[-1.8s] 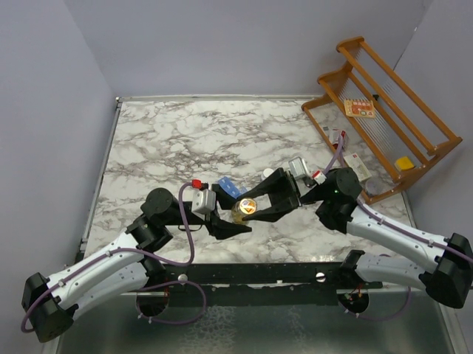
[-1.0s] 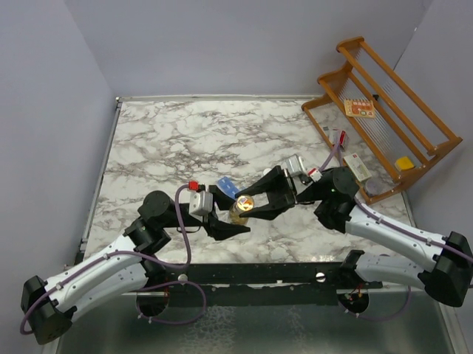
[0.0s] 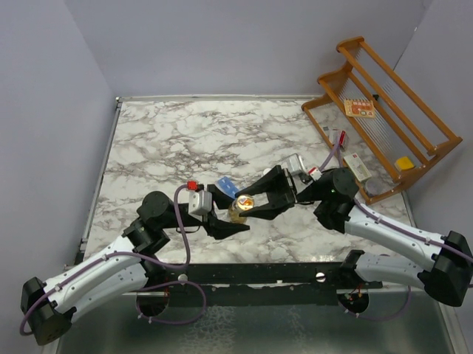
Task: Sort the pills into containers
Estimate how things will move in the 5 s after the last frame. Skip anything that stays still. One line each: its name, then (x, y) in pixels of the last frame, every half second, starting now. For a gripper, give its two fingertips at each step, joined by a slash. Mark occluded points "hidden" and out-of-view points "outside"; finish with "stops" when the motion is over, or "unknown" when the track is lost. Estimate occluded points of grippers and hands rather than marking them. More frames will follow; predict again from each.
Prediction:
clear pill bottle with gold cap: (241, 208) (241, 208) (240, 206) (237, 200) (235, 193) (229, 183) (225, 175) (228, 179) (230, 180) (235, 183) (238, 196)
robot's left gripper: (249, 208)/(250, 225) (249, 207)/(251, 225) (249, 207)/(251, 224) (247, 203)/(249, 220) (243, 193)/(249, 208) (237, 180)/(245, 194) (232, 173)/(242, 186) (236, 176)/(245, 190) (238, 175)/(246, 189) (242, 177)/(250, 192) (249, 193)/(253, 210)
robot's right gripper: (240, 211)/(236, 196) (239, 211)/(236, 196) (237, 211)/(233, 196) (236, 209)/(233, 194) (230, 198)/(230, 184) (220, 183)/(224, 170) (211, 174)/(219, 162) (214, 181)/(226, 162) (219, 186)/(230, 166) (245, 189)/(255, 167) (238, 196)/(244, 176)

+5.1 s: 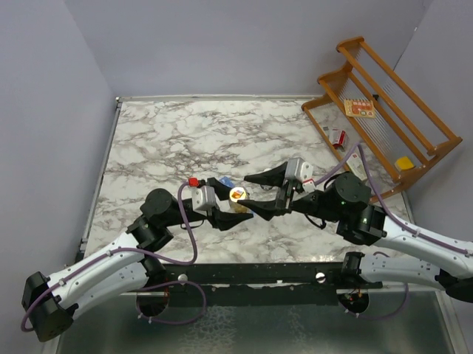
clear pill bottle with gold cap: (239, 199) (241, 201) (241, 202) (240, 203) (239, 204) (239, 205) (238, 205) (236, 202) (234, 192) (231, 181) (227, 173)
robot's left gripper: (250, 196)/(253, 213) (252, 199)/(255, 216) (252, 200)/(254, 217) (251, 202)/(253, 219) (251, 202)/(253, 220) (251, 202)/(253, 220) (250, 202)/(252, 220) (245, 195)/(249, 213) (243, 187)/(249, 203) (238, 176)/(247, 190) (233, 169)/(243, 182)
robot's right gripper: (238, 199)/(243, 178) (236, 208)/(239, 186) (233, 209)/(236, 188) (232, 208)/(234, 189) (230, 209)/(233, 191) (230, 210)/(232, 191) (230, 208)/(232, 192) (228, 203)/(231, 187) (226, 194)/(230, 179) (221, 179)/(229, 166) (218, 174)/(230, 160)

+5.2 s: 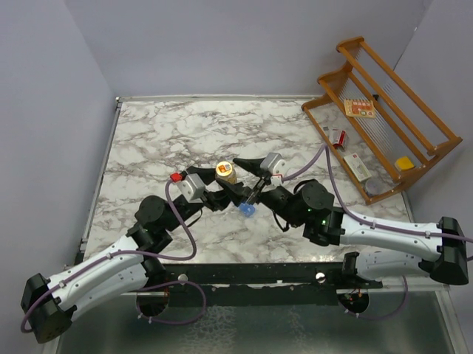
clear pill bottle with gold cap: (226, 173) (226, 178) (243, 203) (245, 216) (246, 221) (246, 222) (246, 220) (244, 208) (238, 187) (235, 173) (234, 168)
robot's left gripper: (232, 168)/(242, 181) (233, 172)/(243, 186) (254, 199)/(256, 217) (258, 213)/(255, 232) (260, 218)/(256, 237) (260, 219)/(256, 238) (260, 218)/(256, 237) (258, 205)/(258, 224) (248, 182)/(254, 199) (239, 167)/(250, 179) (239, 161)/(250, 174)
robot's right gripper: (218, 176)/(233, 158) (248, 181)/(264, 155) (255, 211)/(261, 182) (248, 230)/(249, 202) (241, 230)/(241, 207) (241, 231)/(240, 207) (240, 226)/(240, 208) (237, 214)/(239, 197) (226, 189)/(232, 175) (222, 170)/(231, 159) (226, 174)/(242, 154)

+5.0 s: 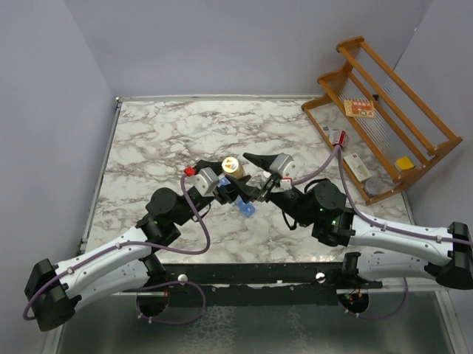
clear pill bottle with gold cap: (234, 168) (237, 181) (247, 205) (249, 218) (249, 216) (249, 210) (243, 191) (238, 174) (236, 171) (241, 182) (247, 205)
robot's left gripper: (239, 161)/(250, 174) (247, 174)/(255, 189) (262, 205)/(261, 224) (264, 214)/(261, 233) (264, 216)/(261, 234) (262, 204)/(262, 223) (253, 184)/(258, 201) (243, 167)/(252, 182) (243, 164)/(252, 178) (245, 168)/(254, 183) (265, 206)/(263, 225)
robot's right gripper: (226, 174)/(242, 154) (256, 183)/(269, 155) (265, 216)/(268, 188) (245, 230)/(245, 206) (244, 225)/(244, 209) (243, 214)/(245, 199) (233, 195)/(239, 181) (226, 175)/(234, 163) (225, 177)/(246, 150) (257, 187)/(272, 159) (278, 227)/(281, 195)

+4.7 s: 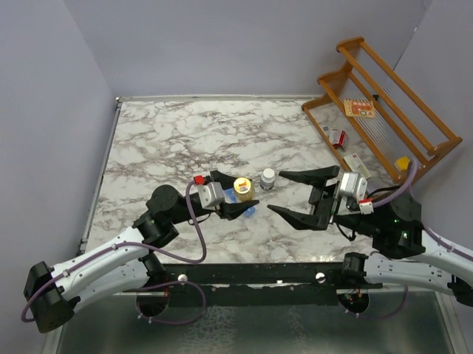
clear pill bottle with gold cap: (244, 189) (249, 216) (252, 228) (253, 230) (253, 226) (251, 215) (247, 200) (244, 190) (242, 184) (248, 195) (254, 219)
robot's left gripper: (254, 183)/(259, 200) (267, 217)/(262, 236) (267, 230)/(259, 248) (268, 230)/(260, 248) (269, 229)/(261, 247) (265, 211)/(263, 230) (257, 195)/(261, 213) (246, 181)/(254, 196) (248, 178)/(256, 194) (256, 185)/(262, 201) (269, 219)/(265, 238)
robot's right gripper: (268, 204)/(278, 173) (265, 235)/(264, 206) (254, 239)/(252, 211) (248, 240)/(245, 217) (248, 238)/(246, 219) (244, 222)/(244, 205) (233, 204)/(237, 188) (224, 186)/(232, 172) (230, 185)/(241, 168) (250, 186)/(267, 157) (273, 228)/(276, 194)

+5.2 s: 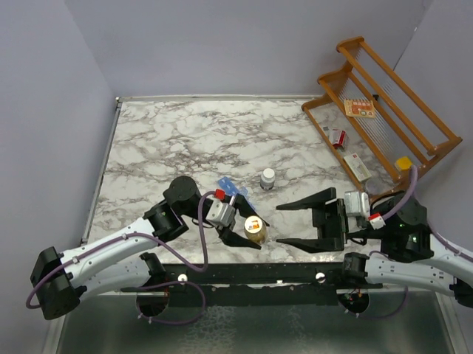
clear pill bottle with gold cap: (255, 229) (254, 233) (253, 234) (253, 234) (254, 227) (254, 219) (254, 211) (255, 207) (256, 200) (251, 184) (239, 170)
robot's left gripper: (269, 228)/(262, 246) (268, 233)/(260, 250) (268, 233)/(260, 250) (268, 233)/(260, 250) (268, 228)/(262, 246) (265, 212)/(264, 231) (263, 206)/(264, 224) (263, 203)/(264, 221) (260, 198)/(263, 215) (248, 184)/(255, 200) (228, 174)/(239, 187)
robot's right gripper: (276, 237)/(275, 207) (254, 245)/(252, 219) (253, 241)/(251, 220) (250, 238)/(249, 221) (249, 237)/(248, 221) (247, 224)/(248, 208) (242, 216)/(244, 200) (247, 211)/(251, 196) (245, 205)/(250, 190) (237, 185)/(244, 172) (223, 169)/(232, 158)

